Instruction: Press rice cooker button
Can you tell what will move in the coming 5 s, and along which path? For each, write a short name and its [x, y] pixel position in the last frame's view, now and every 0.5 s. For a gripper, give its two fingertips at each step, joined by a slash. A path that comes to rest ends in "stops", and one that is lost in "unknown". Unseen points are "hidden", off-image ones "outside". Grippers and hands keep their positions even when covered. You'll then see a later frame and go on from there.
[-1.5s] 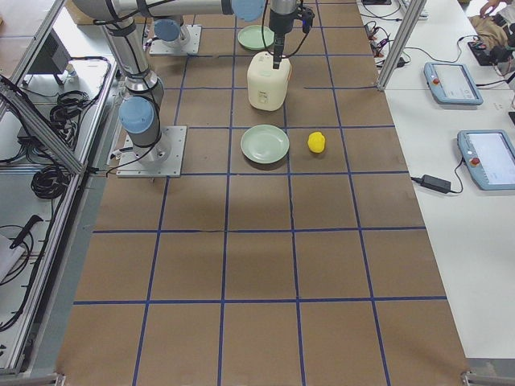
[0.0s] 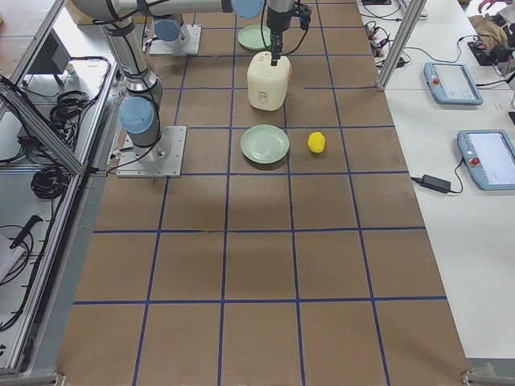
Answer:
black robot gripper: [274, 66]/[274, 64] [269, 64]/[269, 62] [264, 62]/[264, 61] [264, 67]/[264, 65] [264, 71]/[264, 69] [265, 72]/[265, 70] [266, 73]/[266, 71] stops

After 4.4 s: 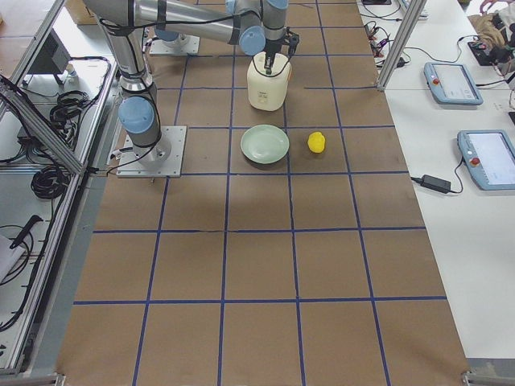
cream rice cooker lid: [269, 65] [269, 65] [269, 65] [269, 59] [270, 51] [272, 43] [274, 36] stops
black robot gripper: [268, 75]/[268, 73] [268, 75]/[268, 73] [268, 74]/[268, 72] [273, 61]/[273, 60] [277, 60]/[277, 58] [281, 59]/[281, 57] [283, 58]/[283, 57] [281, 60]/[281, 58] stops

